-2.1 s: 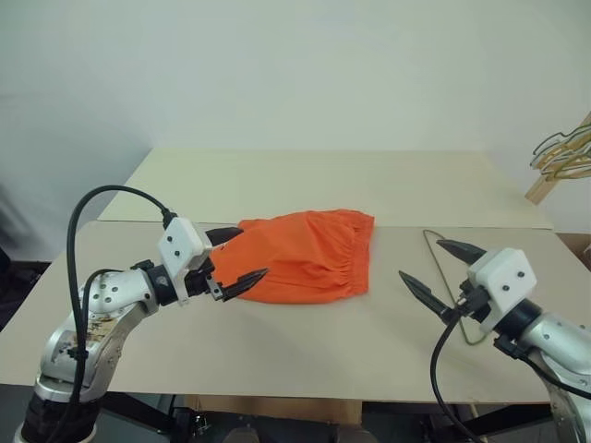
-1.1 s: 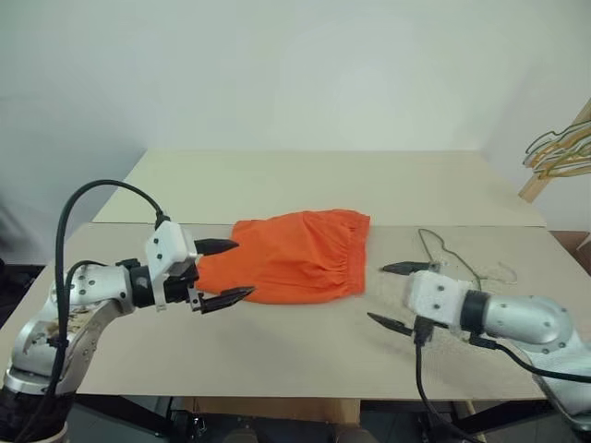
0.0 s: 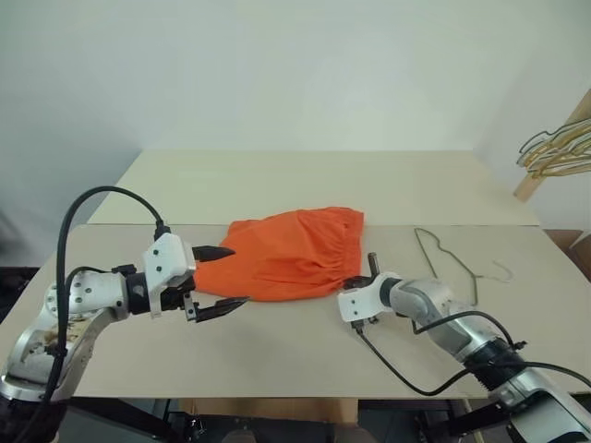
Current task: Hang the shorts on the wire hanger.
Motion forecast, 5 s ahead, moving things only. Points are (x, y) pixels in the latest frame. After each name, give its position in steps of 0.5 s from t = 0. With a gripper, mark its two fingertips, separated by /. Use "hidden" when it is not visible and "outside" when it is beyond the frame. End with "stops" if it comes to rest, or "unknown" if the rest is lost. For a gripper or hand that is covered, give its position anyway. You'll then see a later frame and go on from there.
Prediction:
orange shorts: (286, 257) (293, 263) (296, 263) (296, 265) (296, 258) (302, 138) (293, 174) (283, 262) (286, 288) (294, 298) (295, 303)
green wire hanger: (456, 279) (457, 279) (459, 280) (456, 280) (455, 280) (456, 276) (435, 265) (437, 269) (447, 274) stops
left gripper: (235, 252)/(249, 298) (198, 273)/(200, 312) (208, 265)/(205, 285) (207, 271)/(207, 277) (206, 245)/(205, 249) (229, 65)/(230, 68) (234, 140)/(233, 146) (221, 307)/(219, 316) (213, 360)/(208, 373) (216, 366)/(208, 388) (226, 279)/(224, 301)
right gripper: (344, 281)/(344, 287) (354, 292)/(354, 299) (356, 291)/(356, 297) (357, 295)/(357, 301) (368, 258)/(367, 264) (406, 99)/(401, 104) (385, 165)/(382, 170) (361, 273)/(362, 279) (380, 312)/(382, 321) (407, 331)/(412, 346) (448, 288)/(440, 300)

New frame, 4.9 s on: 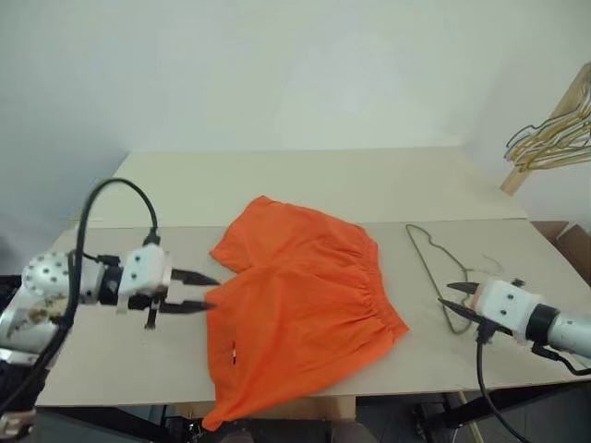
orange shorts: (295, 303) (295, 303) (295, 302) (294, 302) (292, 301) (282, 304) (275, 305) (275, 305) (279, 305) (292, 303) (295, 303)
green wire hanger: (449, 273) (453, 271) (442, 259) (413, 233) (383, 206) (354, 206) (344, 208) (343, 213) (332, 213) (339, 212) (338, 222)
left gripper: (221, 283)/(218, 305) (246, 261)/(246, 282) (258, 241)/(261, 263) (262, 211)/(268, 236) (267, 180)/(276, 208) (290, 208)/(297, 237) (295, 238)/(295, 243) (292, 238)/(292, 242) (280, 232)/(280, 235) (282, 232)/(282, 236) (283, 237)/(282, 241)
right gripper: (446, 285)/(437, 298) (457, 301)/(453, 307) (458, 292)/(456, 296) (445, 255)/(443, 259) (433, 217)/(431, 222) (409, 207)/(407, 211) (401, 207)/(399, 211) (398, 205)/(397, 227) (405, 196)/(392, 238) (385, 224)/(378, 252) (380, 248)/(377, 257)

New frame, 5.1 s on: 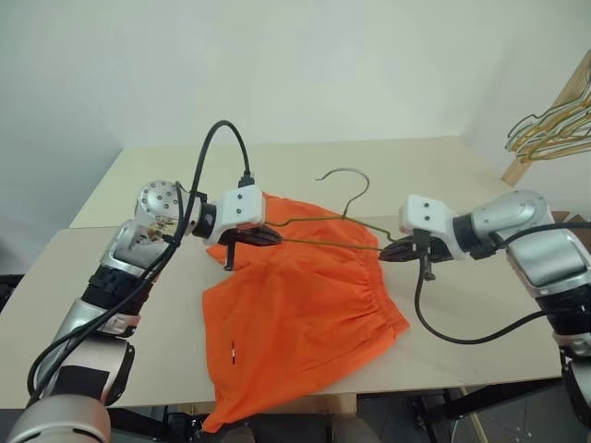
orange shorts: (295, 303) (295, 303) (295, 303) (296, 303) (296, 303) (294, 304) (290, 304) (288, 302) (284, 302) (285, 294) (284, 287)
green wire hanger: (337, 224) (376, 256) (447, 293) (456, 303) (443, 299) (425, 294) (407, 286) (395, 274) (384, 266) (376, 239) (358, 214)
left gripper: (283, 238)/(282, 242) (269, 217)/(269, 254) (283, 228)/(280, 274) (286, 234)/(282, 281) (283, 234)/(279, 281) (279, 234)/(275, 281) (276, 233)/(272, 280) (275, 231)/(272, 278) (272, 230)/(270, 277) (278, 217)/(275, 264) (282, 197)/(276, 245)
right gripper: (380, 253)/(378, 258) (413, 307)/(412, 311) (456, 357)/(455, 359) (461, 372)/(460, 375) (450, 368)/(450, 371) (433, 360)/(433, 364) (417, 354)/(417, 358) (400, 333)/(400, 337) (386, 319)/(386, 323) (379, 295)/(379, 299) (372, 271)/(371, 275)

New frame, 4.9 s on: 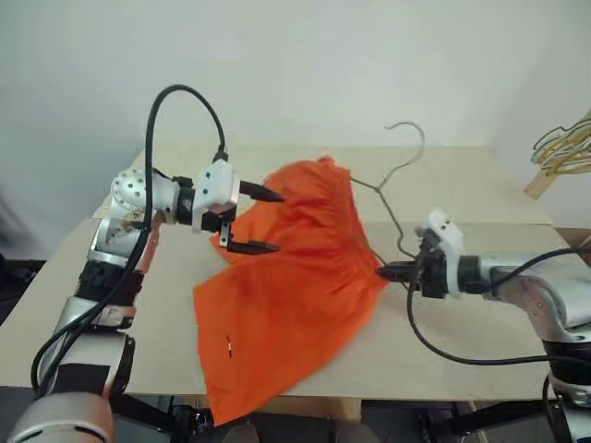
orange shorts: (288, 283) (267, 301) (266, 306) (263, 307) (260, 308) (259, 305) (257, 305) (256, 305) (267, 308) (277, 313) (280, 314)
green wire hanger: (368, 209) (316, 234) (310, 239) (307, 239) (304, 238) (303, 221) (307, 218) (308, 220) (301, 222) (293, 236) (290, 251)
left gripper: (285, 200)/(281, 248) (270, 184)/(255, 231) (265, 218)/(256, 258) (261, 225)/(256, 250) (257, 233)/(256, 242) (261, 231)/(260, 236) (262, 229)/(261, 234) (262, 228)/(261, 233) (256, 233)/(255, 238) (247, 245)/(247, 249) (242, 250)/(241, 255)
right gripper: (376, 269)/(376, 273) (355, 277)/(354, 281) (354, 279)/(353, 282) (375, 270)/(367, 287) (396, 261)/(381, 292) (435, 286)/(411, 308) (359, 271)/(338, 286) (327, 287)/(326, 291) (350, 285)/(349, 288) (365, 286)/(365, 289) (369, 288)/(369, 291)

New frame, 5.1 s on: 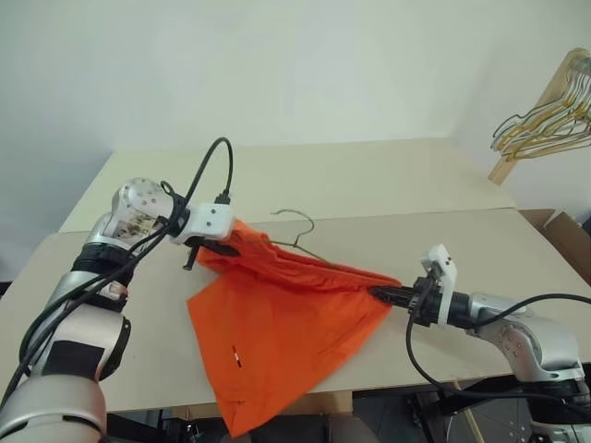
orange shorts: (281, 314) (279, 316) (279, 316) (273, 318) (271, 319) (269, 320) (270, 317) (271, 315) (272, 311) (273, 307) (275, 306)
green wire hanger: (290, 254) (293, 255) (297, 249) (295, 256) (294, 257) (295, 256) (300, 258) (303, 258) (307, 257) (310, 256) (316, 254)
left gripper: (241, 251)/(240, 256) (245, 253)/(244, 258) (251, 250)/(250, 256) (248, 252)/(247, 257) (247, 252)/(246, 257) (243, 249)/(242, 257) (234, 218)/(226, 255) (225, 217)/(218, 245) (215, 210)/(211, 228) (206, 203)/(203, 211) (194, 205)/(192, 214)
right gripper: (369, 288)/(369, 292) (384, 273)/(377, 283) (392, 256)/(375, 278) (321, 220)/(304, 251) (295, 246)/(287, 258) (291, 253)/(290, 257) (295, 254)/(294, 258) (301, 253)/(299, 256) (307, 252)/(305, 256) (313, 252)/(311, 256) (314, 252)/(312, 256)

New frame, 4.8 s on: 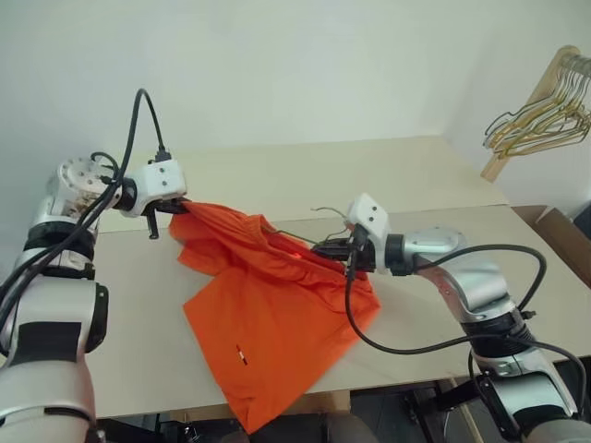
orange shorts: (272, 305) (279, 307) (282, 308) (288, 306) (295, 304) (300, 301) (305, 297) (306, 295) (304, 295) stops
green wire hanger: (317, 250) (316, 260) (315, 258) (319, 252) (323, 246) (323, 239) (321, 234) (319, 231) (317, 230) stops
left gripper: (191, 202)/(189, 210) (199, 209)/(196, 219) (199, 216)/(199, 228) (233, 205)/(228, 231) (268, 194)/(257, 234) (274, 212)/(267, 240) (277, 224)/(273, 238) (277, 233)/(276, 238) stops
right gripper: (312, 247)/(310, 251) (316, 259)/(314, 263) (316, 256)/(314, 259) (318, 249)/(317, 253) (320, 243)/(319, 246) (321, 234)/(319, 238) (320, 227)/(317, 232) (330, 214)/(325, 231) (344, 230)/(341, 241) (359, 245)/(357, 252) (364, 252)/(363, 257)

